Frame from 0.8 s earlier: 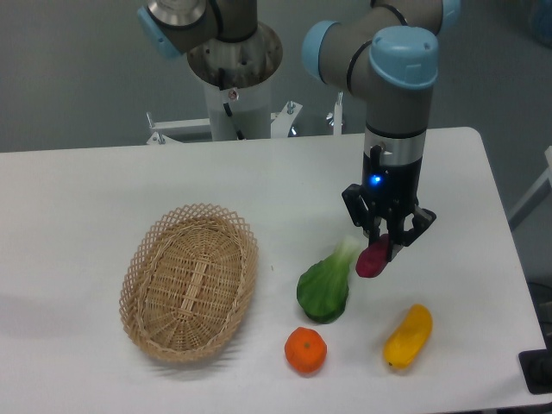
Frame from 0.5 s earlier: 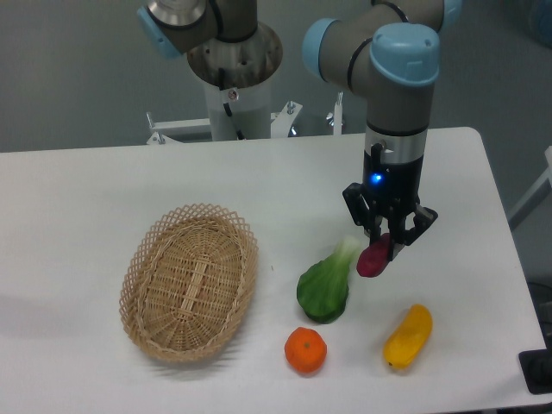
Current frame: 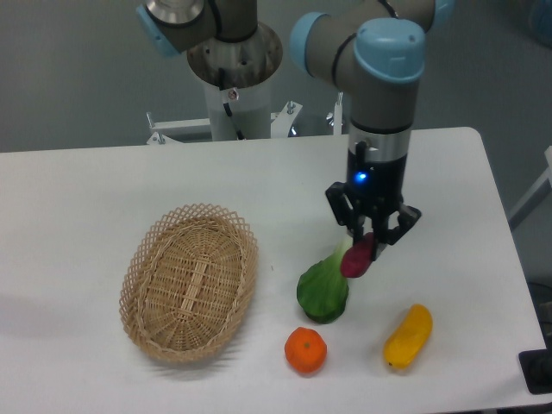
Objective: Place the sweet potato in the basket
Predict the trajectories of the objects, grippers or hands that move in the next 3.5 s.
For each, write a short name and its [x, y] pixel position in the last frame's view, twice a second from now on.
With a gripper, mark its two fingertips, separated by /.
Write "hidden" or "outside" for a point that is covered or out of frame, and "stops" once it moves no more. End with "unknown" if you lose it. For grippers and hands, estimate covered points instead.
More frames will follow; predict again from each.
purple sweet potato: [359, 256] [285, 268] [228, 277] [200, 273] [199, 272] [199, 281] stops
gripper: [371, 245]/[359, 240] [301, 254]/[289, 250] [217, 266]/[207, 261] [201, 266]/[195, 260] [200, 264]/[193, 255] [205, 277]/[181, 247] [247, 287]/[212, 264] [363, 240]/[319, 220]

